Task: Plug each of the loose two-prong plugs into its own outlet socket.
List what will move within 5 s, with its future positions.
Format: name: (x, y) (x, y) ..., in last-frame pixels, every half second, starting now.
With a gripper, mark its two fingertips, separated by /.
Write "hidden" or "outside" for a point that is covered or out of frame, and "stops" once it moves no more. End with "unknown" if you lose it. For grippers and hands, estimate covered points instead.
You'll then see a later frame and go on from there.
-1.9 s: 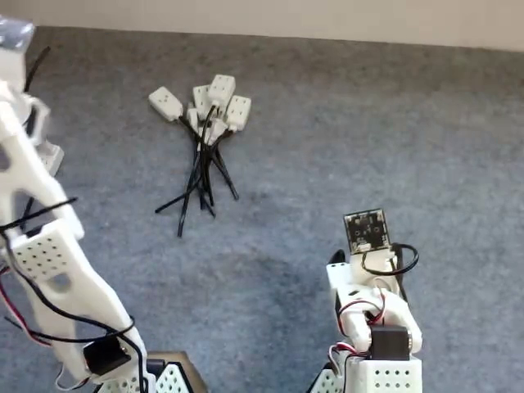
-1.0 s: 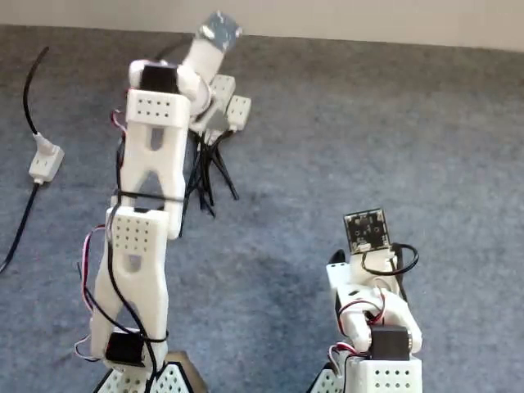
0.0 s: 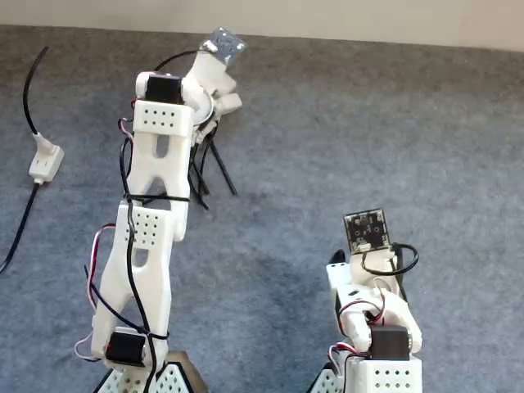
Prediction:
white outlet socket with cord: (225, 105) (240, 107) (226, 213) (208, 272) (189, 286) (183, 293) (179, 294) (179, 294) (179, 294) hidden hidden
left gripper: (199, 116)/(205, 122) (209, 116)/(215, 122) (192, 208)/(194, 215) (172, 278)/(173, 286) (146, 294)/(148, 301) (124, 292)/(135, 313) (118, 268)/(142, 290) (154, 278)/(174, 302) (169, 282)/(185, 308) (174, 275)/(188, 301) (183, 269)/(194, 296)

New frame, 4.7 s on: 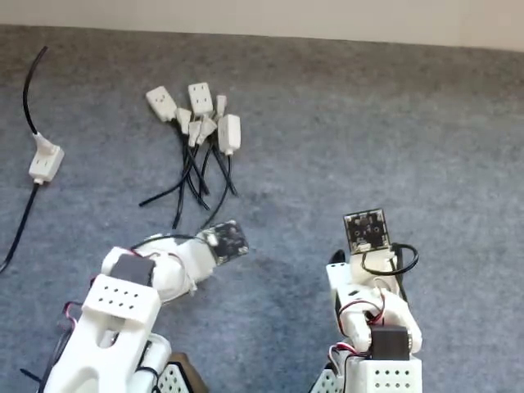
white outlet socket with cord: (229, 135) (229, 135) (229, 135) (229, 135) (229, 135) (229, 135) (229, 135) (232, 136) (236, 137) (240, 138) (241, 138)
white two-prong plug with cord: (204, 134) (204, 134) (204, 134) (204, 134) (204, 134) (204, 134) (204, 134) (208, 136) (212, 137) stops
white two-prong plug with cord: (184, 125) (184, 125) (184, 125) (184, 125) (184, 125) (184, 125) (184, 125) hidden hidden hidden (183, 138)
white two-prong plug with cord: (220, 111) (220, 111) (220, 111) (220, 111) (220, 111) (220, 111) (220, 111) (224, 113) (228, 114) (232, 116) (233, 116)
left gripper: (176, 270)/(191, 295) (187, 268)/(196, 297) (198, 267)/(201, 298) (206, 261)/(204, 295) (199, 235)/(199, 263) (177, 192)/(188, 208) (156, 148)/(178, 152) (159, 136)/(182, 139) (169, 132)/(190, 137) (178, 128)/(197, 135) (185, 101)/(205, 108)

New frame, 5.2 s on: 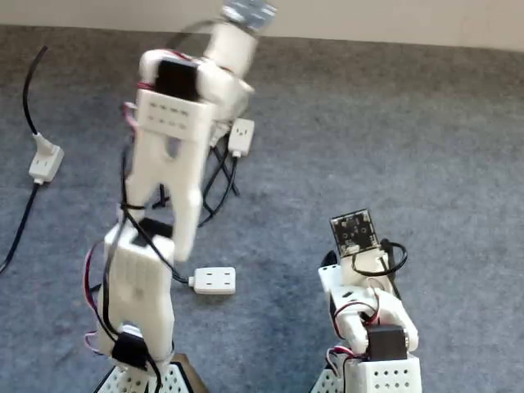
white two-prong plug with cord: (215, 138) hidden hidden hidden hidden (230, 114) (284, 161) (339, 238) (340, 261) (329, 264) (329, 264)
left gripper: (215, 105)/(234, 115) (259, 160)/(272, 173) (215, 150)/(230, 164) (202, 149)/(216, 161) (202, 140)/(212, 149) (212, 129)/(218, 134) (261, 168)/(265, 174) (316, 237)/(317, 245) (322, 234)/(323, 248) (235, 189)/(247, 203) (140, 200)/(162, 205)
right gripper: (332, 251)/(341, 249) (339, 251)/(349, 249) (338, 251)/(347, 249) (337, 251)/(347, 249) (337, 251)/(347, 249) (340, 252)/(350, 250) (358, 259)/(370, 258) (395, 267)/(414, 266) (403, 260)/(427, 263) (383, 267)/(404, 264) (356, 269)/(372, 256)

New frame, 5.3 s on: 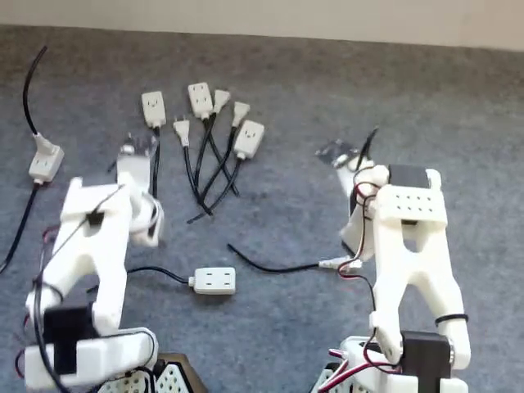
white two-prong plug with cord: (329, 264) (329, 264) (329, 264) (329, 265) (329, 268) (321, 201) (292, 185) (271, 186) (253, 191) (237, 195) hidden
left gripper: (133, 242)/(155, 245) (136, 258)/(156, 261) (136, 259)/(156, 262) (136, 259)/(156, 262) (136, 259)/(156, 262) (136, 258)/(157, 261) (140, 193)/(190, 207) (159, 188)/(211, 212) (183, 198)/(229, 232) (201, 206)/(245, 247) (199, 204)/(247, 244)
right gripper: (350, 264)/(364, 247) (329, 272)/(336, 252) (329, 275)/(331, 258) (329, 271)/(330, 261) (328, 272)/(329, 264) (316, 203)/(322, 196) (288, 187)/(297, 183) (267, 187)/(276, 184) (248, 192)/(257, 189) (236, 197)/(245, 194) (247, 199)/(256, 195)

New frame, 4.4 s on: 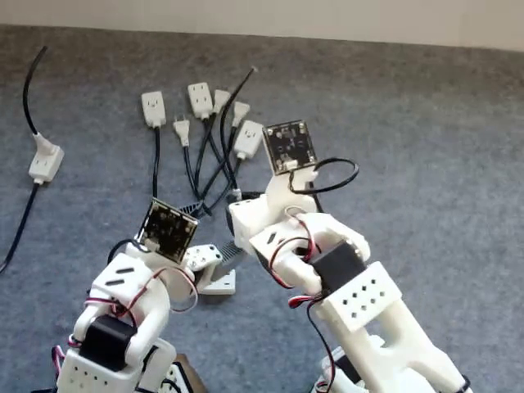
left gripper: (201, 206)/(244, 248) (200, 204)/(247, 245) (198, 202)/(249, 242) (186, 199)/(242, 233) (132, 188)/(198, 203) (88, 182)/(159, 186) (73, 180)/(144, 182) stops
right gripper: (233, 196)/(242, 193) (245, 198)/(253, 195) (256, 200)/(265, 196) (264, 207)/(272, 203) (260, 237)/(266, 231) (258, 263)/(264, 257) (256, 276)/(263, 270) (250, 285)/(256, 279) (251, 287)/(257, 281) (251, 316)/(255, 308) (310, 278)/(311, 270)

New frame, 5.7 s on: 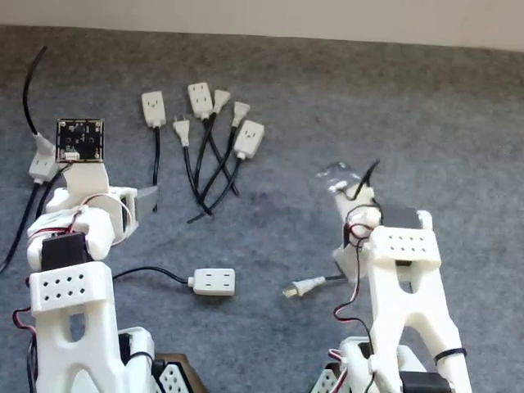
white two-prong plug with cord: (313, 283) (313, 283) (313, 287) (314, 298) (315, 296) (315, 287) (313, 291) (311, 299) (271, 276) (231, 254) (239, 249)
left gripper: (87, 182)/(157, 188) (89, 183)/(160, 191) (89, 183)/(160, 191) (89, 183)/(160, 191) (89, 183)/(160, 191) (91, 184)/(161, 192) (98, 185)/(169, 196) (98, 185)/(169, 196) (102, 178)/(178, 193) (106, 172)/(187, 191) (143, 188)/(219, 228)
right gripper: (350, 283)/(352, 269) (329, 293)/(327, 273) (320, 301)/(315, 281) (317, 307)/(314, 292) (317, 303)/(314, 291) (318, 294)/(316, 281) (314, 297)/(314, 284) (309, 305)/(309, 292) (270, 285)/(274, 272) (230, 264)/(239, 252) (223, 248)/(237, 239)

